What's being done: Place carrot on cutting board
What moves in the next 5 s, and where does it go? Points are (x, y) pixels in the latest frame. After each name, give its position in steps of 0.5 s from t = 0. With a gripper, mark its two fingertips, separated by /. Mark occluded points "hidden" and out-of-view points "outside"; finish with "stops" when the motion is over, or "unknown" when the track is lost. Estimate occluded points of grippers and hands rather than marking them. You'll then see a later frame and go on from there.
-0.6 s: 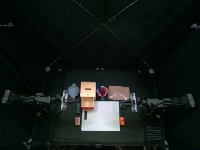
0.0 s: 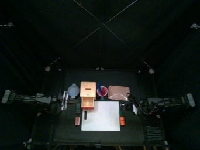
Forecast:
toy carrot: (122, 119) (122, 119) (122, 119) (122, 119) (121, 119) (113, 117) (105, 116) (104, 115) stops
right gripper: (125, 106)/(125, 107) (123, 111)/(125, 111) (121, 115)/(126, 114) (119, 118)/(126, 117) (119, 119)/(123, 118) (111, 118)/(115, 117) (104, 116)/(108, 116) (102, 116)/(106, 115) (102, 116)/(106, 115) stops

